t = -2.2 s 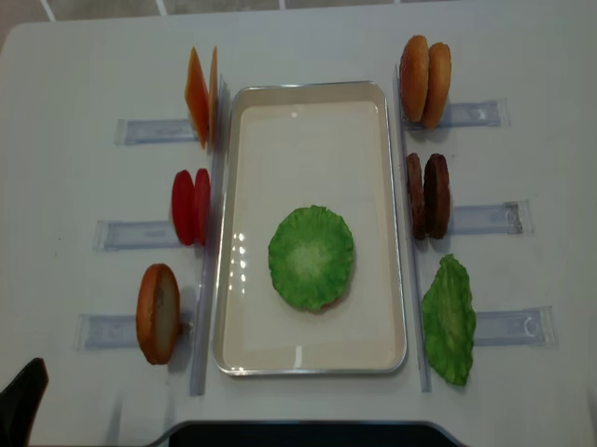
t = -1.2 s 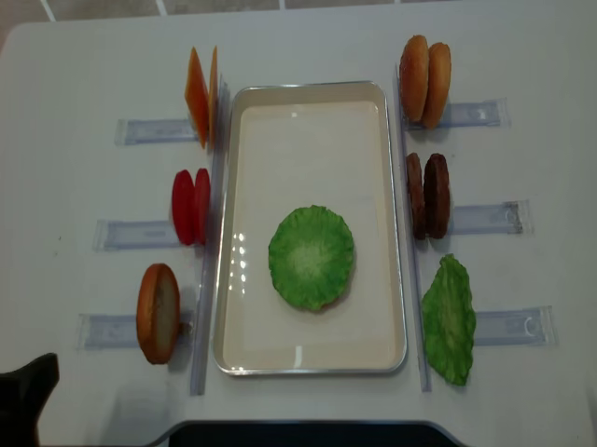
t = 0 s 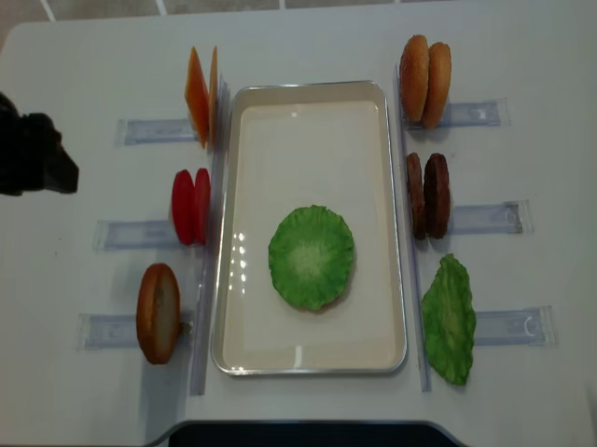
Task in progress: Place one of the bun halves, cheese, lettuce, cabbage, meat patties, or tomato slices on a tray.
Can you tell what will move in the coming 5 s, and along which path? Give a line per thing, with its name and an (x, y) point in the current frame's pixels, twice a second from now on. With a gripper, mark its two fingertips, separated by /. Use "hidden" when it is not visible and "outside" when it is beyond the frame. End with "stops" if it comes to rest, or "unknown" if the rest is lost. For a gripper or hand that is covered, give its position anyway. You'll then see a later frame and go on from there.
black robot gripper: (75, 193)/(20, 195) (95, 154)/(46, 157) (125, 149)/(77, 152) (176, 172)/(127, 172) (209, 187)/(161, 188) (219, 190)/(172, 192) (229, 194)/(183, 195) (230, 202)/(187, 201) (214, 211)/(187, 210) (200, 214)/(190, 214) (197, 206)/(191, 208)

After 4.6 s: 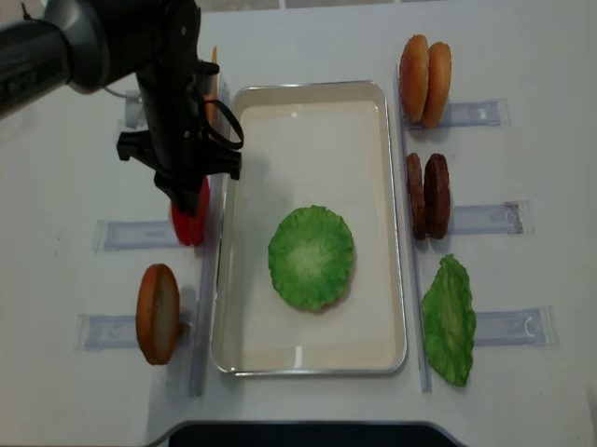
red tomato slice: (200, 208) (196, 200) (205, 191) (261, 183) (304, 207) (320, 224) (331, 234) (333, 237) (327, 240) (321, 251) (318, 258)
black robot gripper: (199, 214)/(192, 215) (196, 203)/(190, 205) (204, 197)/(198, 199) (260, 192)/(254, 196) (302, 216)/(295, 220) (318, 232)/(311, 237) (329, 240)/(322, 246) (330, 242)/(323, 248) (332, 246)/(306, 254) (314, 244)/(279, 251) (272, 223)/(229, 221)

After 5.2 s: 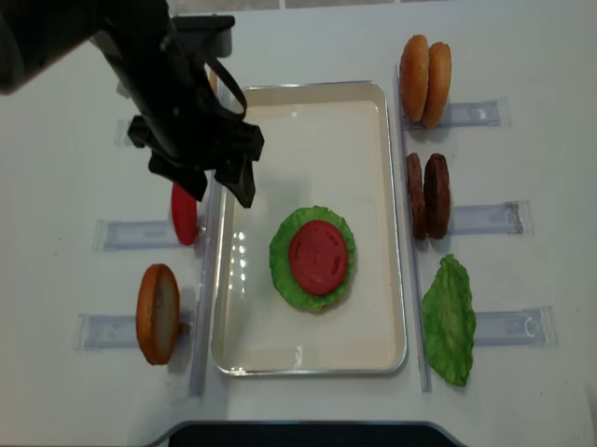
black robot gripper: (249, 207)/(201, 200) (227, 170)/(177, 164) (174, 149)/(123, 142) (104, 138)/(51, 138) (69, 151)/(13, 150) (40, 240)/(0, 242) (28, 314)/(0, 324) (40, 353)/(0, 369) (37, 366)/(0, 380) (35, 365)/(0, 380) (30, 363)/(0, 377)

